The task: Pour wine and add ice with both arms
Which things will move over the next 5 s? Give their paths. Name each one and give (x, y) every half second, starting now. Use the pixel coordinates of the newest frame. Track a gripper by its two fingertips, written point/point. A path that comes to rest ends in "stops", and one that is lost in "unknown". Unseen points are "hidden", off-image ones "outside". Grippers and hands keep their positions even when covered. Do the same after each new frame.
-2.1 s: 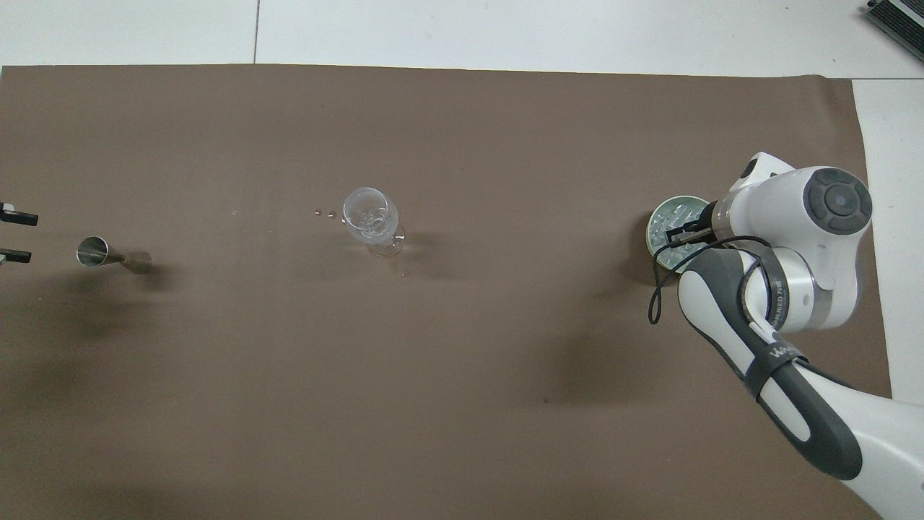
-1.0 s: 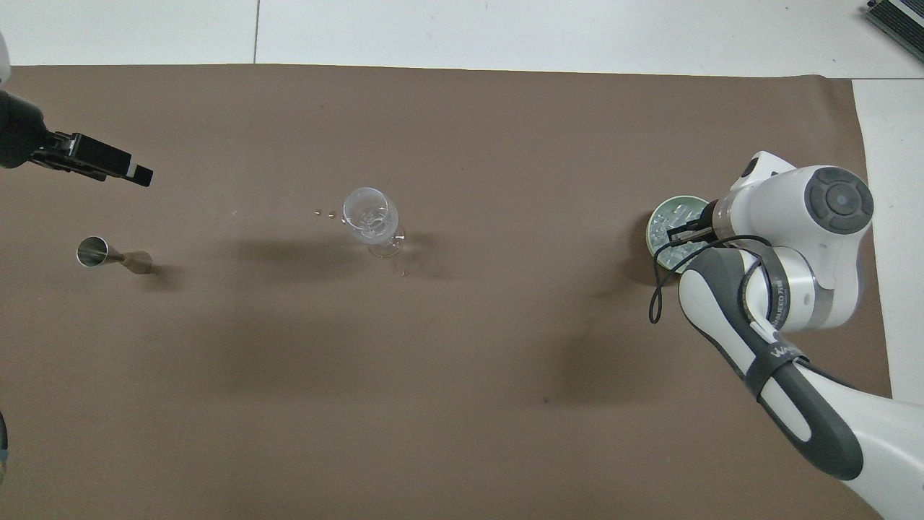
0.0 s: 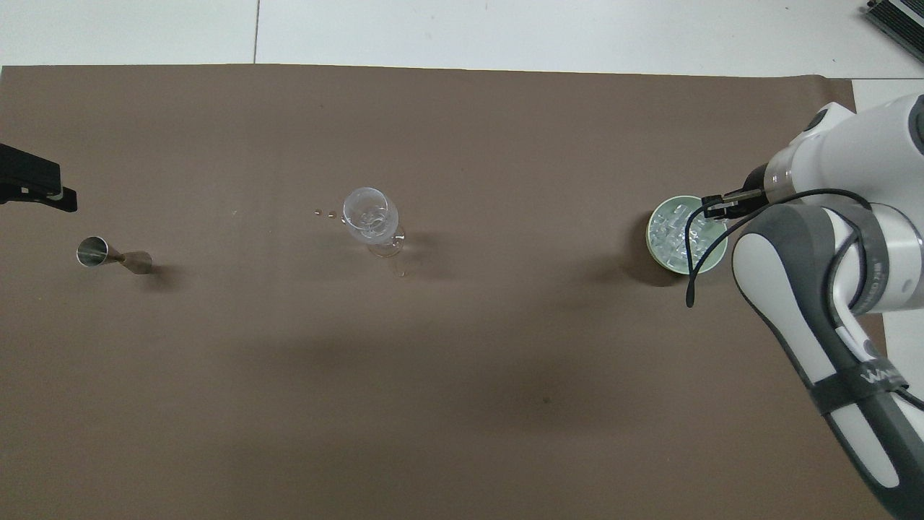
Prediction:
clear ice cube: hidden (679, 221) (575, 225) (500, 220) (437, 205) hidden hidden hidden hidden hidden hidden
robot's left gripper: (69, 201)/outside (79, 210)/outside (76, 208)/outside (104, 191)/(15, 190) (81, 189)/outside (81, 194)/outside (78, 193)/outside (78, 192)/outside (75, 190)/outside (82, 188)/outside (82, 188)/outside
robot's right gripper: (728, 211)/(707, 214) (691, 202)/(668, 199) (590, 220)/(567, 214) (517, 217)/(494, 208) (453, 200)/(430, 189) (398, 204)/(376, 193) (388, 208)/(366, 198) (377, 197)/(355, 188) stops

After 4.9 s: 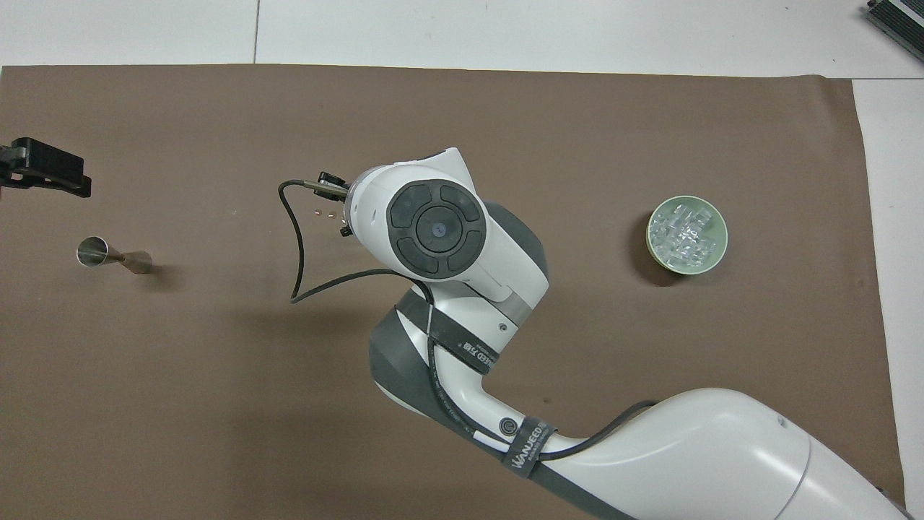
robot's left gripper: (82, 188)/outside (82, 188)/outside (84, 188)/outside (84, 187)/outside (85, 187)/(0, 192) (88, 187)/(3, 192) (88, 187)/(3, 192) (90, 186)/(4, 191) (106, 187)/(20, 191) stops
robot's right gripper: (373, 201)/(351, 193) (374, 202)/(350, 194) (377, 205)/(346, 193) (385, 207)/(322, 184) (448, 153)/(382, 125) (546, 111)/(481, 85) (649, 101)/(580, 79) (735, 120)/(660, 104) (808, 165)/(727, 152) (851, 201)/(770, 189) (892, 235)/(813, 221)

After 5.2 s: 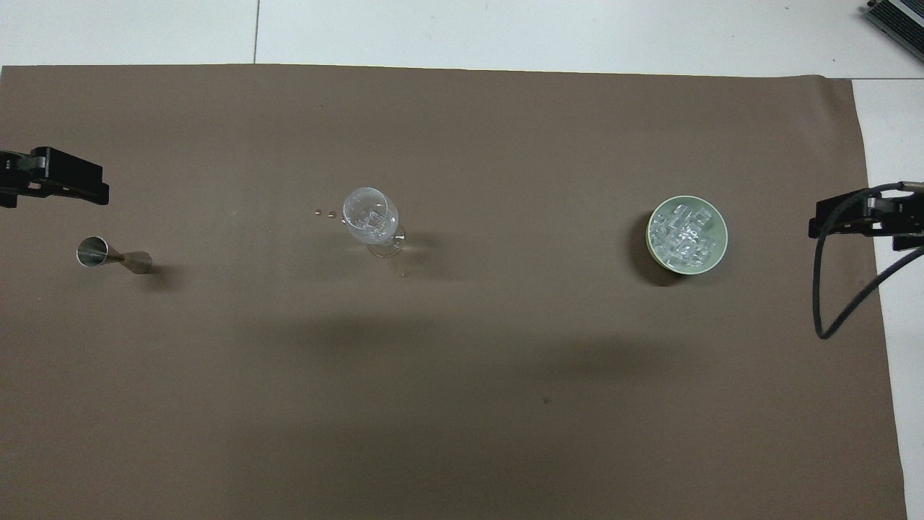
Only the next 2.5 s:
robot's right gripper: (893, 240)/(814, 228) (892, 267)/(813, 256) (897, 272)/(817, 262) (897, 272)/(817, 261) (908, 268)/(827, 257) (909, 268)/(828, 256)

